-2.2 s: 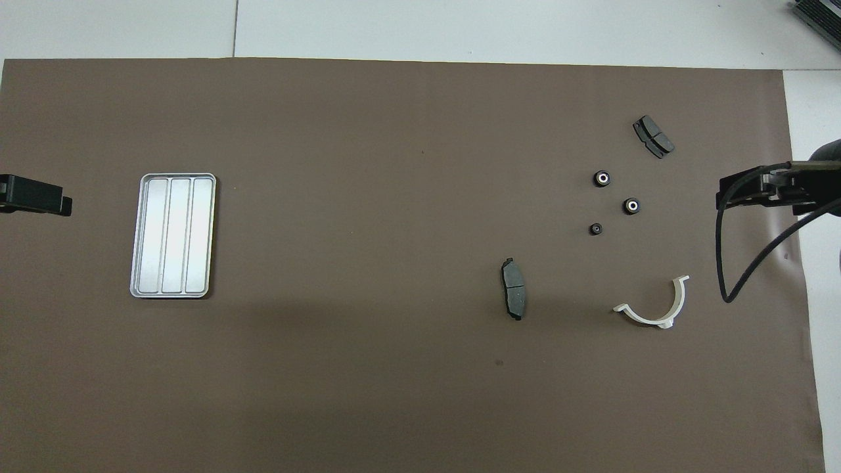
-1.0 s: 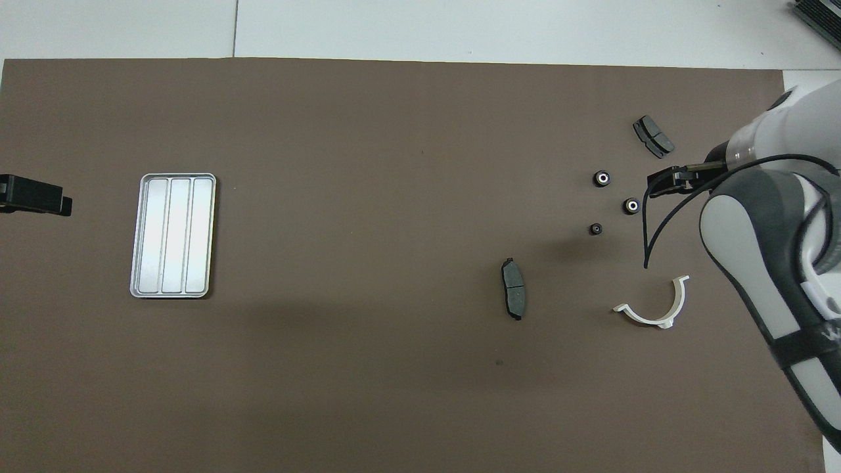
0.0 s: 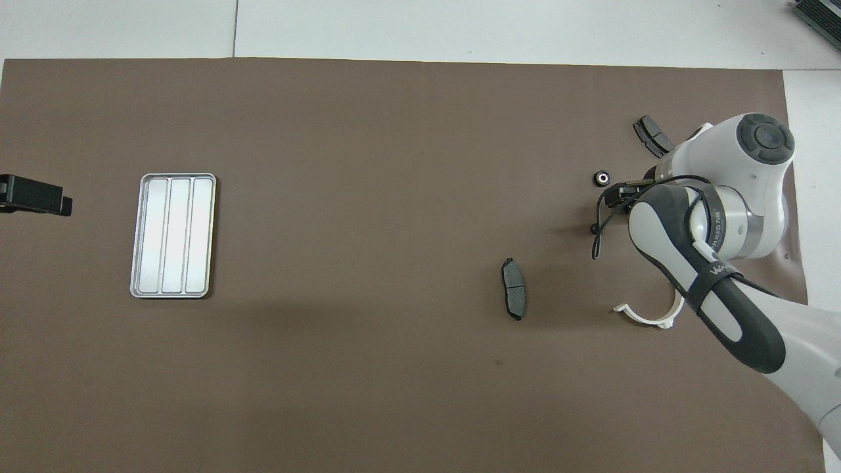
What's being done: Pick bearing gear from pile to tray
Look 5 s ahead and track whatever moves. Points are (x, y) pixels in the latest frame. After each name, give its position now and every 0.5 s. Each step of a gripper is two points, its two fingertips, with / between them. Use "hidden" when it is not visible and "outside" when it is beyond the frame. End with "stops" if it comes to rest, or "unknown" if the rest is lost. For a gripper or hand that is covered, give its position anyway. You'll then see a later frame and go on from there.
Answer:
robot's left gripper: (61, 206)/outside (61, 206)/outside (61, 206)/outside (61, 206)/outside (61, 206)/outside (61, 206)/outside (62, 205)/outside (83, 204)/(9, 201) (105, 209)/(32, 203) (136, 212)/(65, 209) (124, 209)/(54, 213)
robot's right gripper: (652, 200)/(611, 202) (652, 207)/(618, 208) (646, 210)/(622, 211) (641, 210)/(625, 211) (642, 208)/(626, 209) (623, 198)/(606, 201) (554, 201)/(536, 203) (481, 220)/(463, 223) (423, 237)/(405, 241) (406, 235)/(389, 239) (381, 245)/(365, 250)

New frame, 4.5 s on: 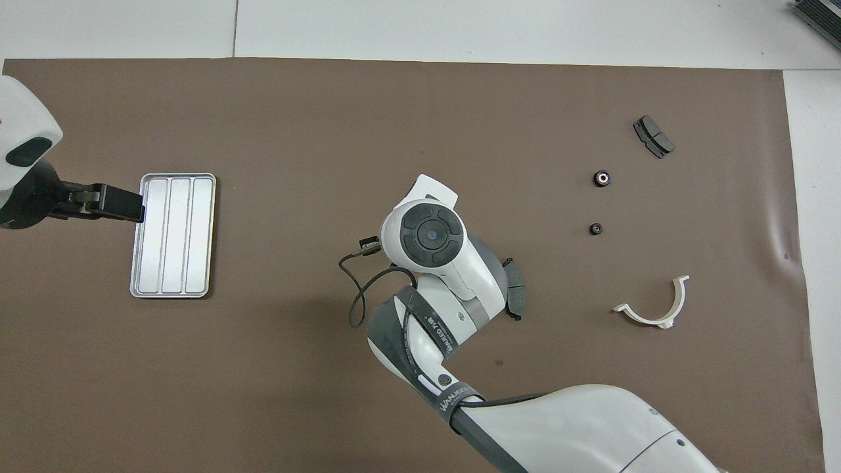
robot's left gripper: (136, 212)/(65, 210) (124, 209)/(53, 213) (135, 209)/(65, 212) (174, 193)/(113, 201) (274, 181)/(224, 201) (340, 201)/(294, 223) (384, 226)/(343, 248) (392, 235)/(353, 257) (387, 243)/(361, 256) (381, 245)/(367, 252) (365, 224)/(351, 231)
robot's right gripper: (404, 235)/(387, 239) (380, 245)/(364, 250) (393, 242)/(354, 253) (462, 198)/(423, 209) (571, 155)/(531, 165) (630, 150)/(592, 159) (624, 164)/(592, 171) (615, 175)/(588, 181) (609, 177)/(593, 181) (610, 172)/(594, 176) (587, 166)/(570, 170)

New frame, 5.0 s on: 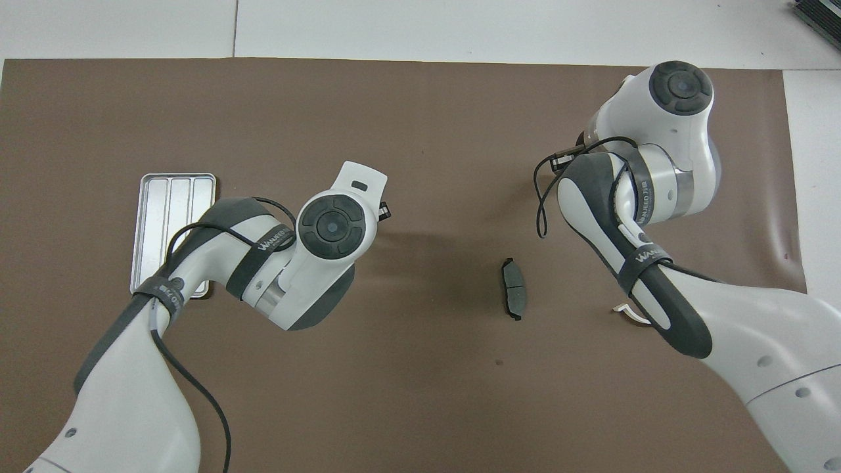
black bearing gear: hidden hidden (182, 202) (171, 230) (177, 239) (177, 239) hidden hidden (177, 239) stops
robot's left gripper: (360, 220)/(346, 227) (252, 190)/(235, 196) (164, 201)/(148, 205) (176, 235)/(160, 238) (184, 237)/(156, 241) (204, 201)/(155, 211) (281, 195)/(234, 211) (348, 223)/(304, 242) (366, 239)/(328, 255) (361, 247)/(337, 256) (356, 245)/(341, 251)
robot's right gripper: (580, 166)/(564, 170) (493, 188)/(476, 192) (416, 213)/(398, 216) (362, 240)/(344, 244) (354, 243)/(337, 246) (360, 243)/(331, 249) (392, 224)/(361, 230) (505, 181)/(476, 190) (589, 175)/(559, 184) (596, 203)/(567, 211) (609, 220)/(583, 226)

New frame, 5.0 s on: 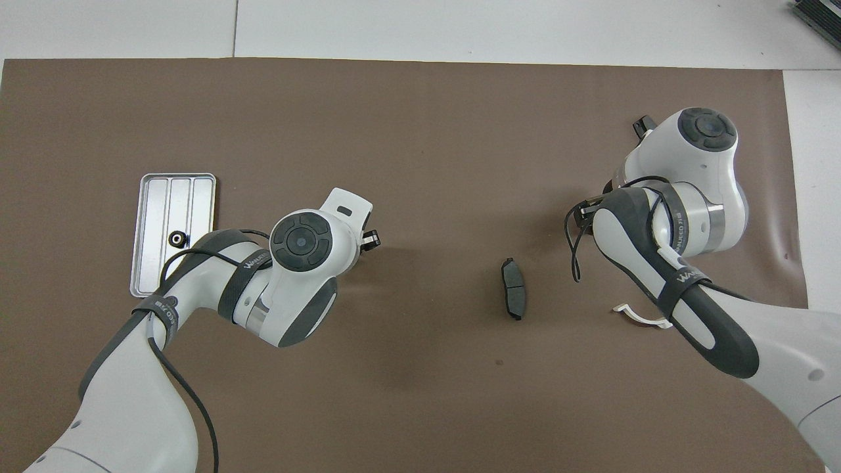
black bearing gear: hidden hidden (199, 196) (168, 202) (175, 202) (176, 202) hidden hidden (176, 202) stops
robot's left gripper: (356, 246)/(341, 252) (309, 214)/(293, 220) (201, 199)/(184, 204) (162, 210)/(145, 214) (174, 205)/(158, 208) (187, 199)/(145, 206) (242, 186)/(196, 198) (305, 194)/(260, 209) (360, 235)/(319, 250) (362, 257)/(336, 266) (359, 252)/(333, 260)
robot's right gripper: (609, 219)/(583, 225) (604, 226)/(587, 230) (601, 227)/(590, 229) (579, 211)/(567, 213) (460, 218)/(448, 220) (380, 237)/(367, 239) (355, 253)/(342, 256) (387, 232)/(348, 239) (534, 185)/(493, 191) (681, 187)/(636, 189) (724, 215)/(675, 215)

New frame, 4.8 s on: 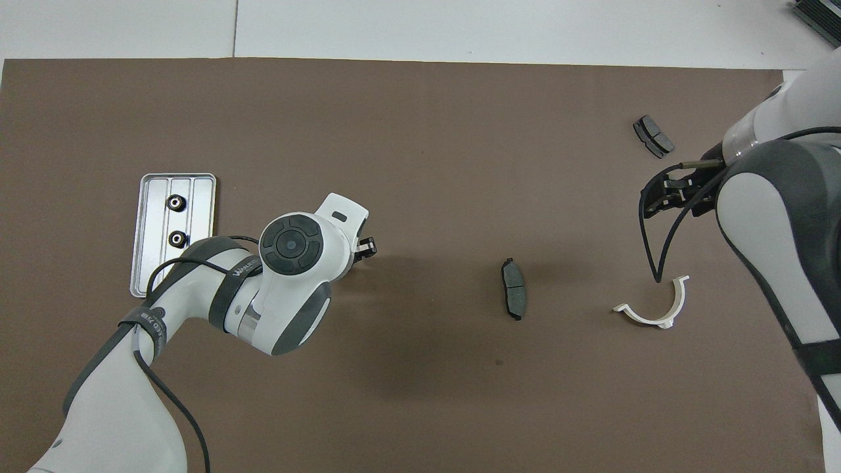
small black bearing gear: hidden hidden hidden hidden hidden (121, 236) (142, 244) (159, 251) stops
robot's left gripper: (356, 253)/(331, 261) (359, 253)/(334, 260) (353, 254)/(342, 257) (349, 248)/(338, 251) (252, 213)/(240, 216) (135, 220)/(123, 221) (145, 242)/(133, 243) (165, 249)/(140, 251) (171, 214)/(119, 213) (142, 205)/(80, 201) (61, 229)/outside
robot's right gripper: (693, 210)/(647, 211) (760, 216)/(707, 216) (796, 213)/(726, 213) stops

